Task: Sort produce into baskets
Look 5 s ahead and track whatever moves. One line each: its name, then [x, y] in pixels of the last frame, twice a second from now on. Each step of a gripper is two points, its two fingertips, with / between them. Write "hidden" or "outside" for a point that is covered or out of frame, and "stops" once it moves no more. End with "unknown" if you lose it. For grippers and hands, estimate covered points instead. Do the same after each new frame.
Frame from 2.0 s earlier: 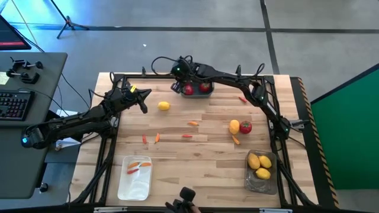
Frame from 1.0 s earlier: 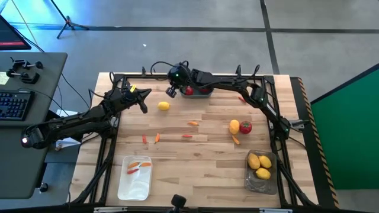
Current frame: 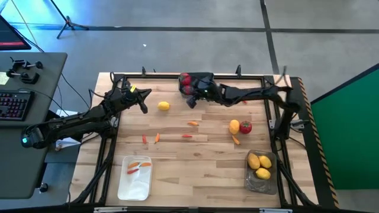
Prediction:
orange-yellow mango: [234, 127] [234, 127] [234, 127] [234, 127] [234, 127] [234, 127] [234, 127] [238, 130] [237, 133] stops
robot's right gripper: [189, 90]/[189, 90] [199, 101]/[199, 101] [203, 98]/[203, 98] [214, 107]/[217, 103] [220, 125]/[225, 118] [228, 122]/[235, 116] [228, 122]/[235, 117] [232, 127]/[239, 123] [230, 123]/[231, 122] [232, 126]/[233, 124] [231, 134]/[237, 125]

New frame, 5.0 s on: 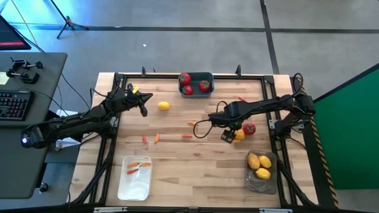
orange-yellow mango: [239, 133] [239, 133] [239, 135] [236, 138] [239, 146] [248, 161] [253, 172] [252, 178] [255, 184] stops
robot's right gripper: [231, 134]/[237, 125] [231, 133]/[235, 124] [236, 136]/[241, 127] [234, 135]/[237, 129] [240, 155]/[245, 149] [257, 170]/[262, 164] [255, 169]/[263, 161] [250, 172]/[255, 166] [246, 159]/[246, 159] [228, 138]/[228, 138] [200, 129]/[201, 127]

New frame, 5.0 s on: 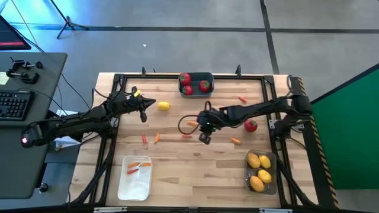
orange chili pepper: [193, 123] [193, 123] [193, 123] [183, 117] [173, 110] [170, 108] [169, 108] [167, 108] [160, 119] [148, 139] [138, 159]
robot's left gripper: [156, 101]/[156, 101] [157, 103]/[157, 103] [156, 103]/[156, 103] [156, 99]/[156, 99] [162, 104]/[163, 108] [167, 106]/[168, 111] [172, 108]/[172, 111] [171, 108]/[171, 109] [164, 114]/[164, 114] [151, 140]/[151, 140] [137, 165]/[137, 165]
robot's right gripper: [200, 129]/[201, 127] [197, 127]/[199, 122] [197, 126]/[197, 125] [184, 120]/[184, 119] [176, 111]/[176, 111] [175, 112]/[175, 112] [175, 112]/[175, 112] [175, 113]/[175, 113] [176, 119]/[177, 113] stops

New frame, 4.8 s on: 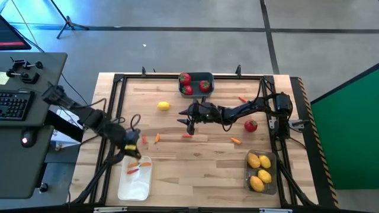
orange chili pepper: [139, 157] [138, 162] [137, 167] stops
red chili pepper: [187, 136] [187, 136] [187, 136] [187, 136] [187, 136] [182, 134] [178, 132] [177, 132] [176, 133] [155, 149] [135, 166]
robot's left gripper: [141, 158]/[140, 158] [138, 167]/[137, 169] [142, 161]/[141, 165] [154, 152]/[154, 152] [164, 143]/[164, 143] [168, 131]/[167, 135] [173, 130]/[172, 136] [175, 132]/[175, 134] [175, 133]/[175, 134] [156, 147]/[156, 147] [132, 167]/[132, 167]
robot's right gripper: [178, 120]/[179, 114] [178, 119]/[179, 114] [184, 128]/[185, 122] [190, 137]/[191, 131] [190, 138]/[190, 136] [184, 135]/[184, 135] [180, 133]/[180, 133] [180, 134]/[180, 133] [180, 136]/[180, 132] [181, 136]/[181, 131] [181, 132]/[181, 126]

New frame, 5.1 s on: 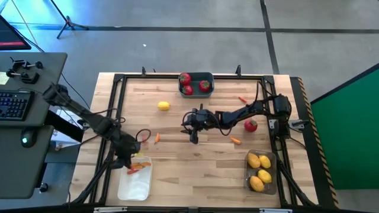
orange chili pepper: [235, 140] [235, 140] [235, 140] [235, 140] [235, 140] hidden hidden [192, 123] [183, 115] stops
robot's left gripper: [130, 167]/[130, 167] [131, 166]/[130, 169] [142, 154]/[141, 156] [162, 132]/[162, 133] [164, 130]/[164, 130] [164, 129]/[164, 129] [165, 123]/[165, 123] [164, 116]/[164, 116] [175, 115]/[176, 119] [184, 116]/[185, 121] [186, 118]/[186, 119]
robot's right gripper: [181, 131]/[182, 125] [182, 129]/[183, 123] [195, 125]/[197, 119] [227, 139]/[229, 133] [233, 142]/[235, 136] [234, 141]/[235, 137] [222, 138]/[222, 138] [185, 119]/[185, 119] [182, 115]/[182, 115] stops

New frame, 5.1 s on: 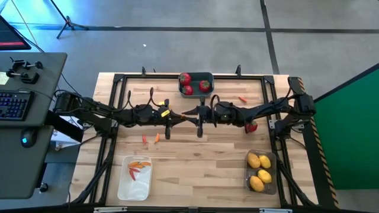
orange chili pepper: [183, 116] [172, 127] [155, 146] [140, 163] [138, 170] [140, 172] [143, 176] stops
robot's left gripper: [186, 119]/[186, 119] [179, 125]/[179, 126] [155, 146]/[155, 146] [138, 168]/[138, 168] [133, 170]/[133, 171] [136, 159]/[134, 164] [142, 138]/[141, 141] [146, 138]/[141, 142] [143, 139]/[140, 141] [145, 139]/[144, 140] [145, 140]/[145, 140]
robot's right gripper: [182, 116]/[183, 113] [184, 115]/[185, 107] [187, 113]/[189, 105] stops

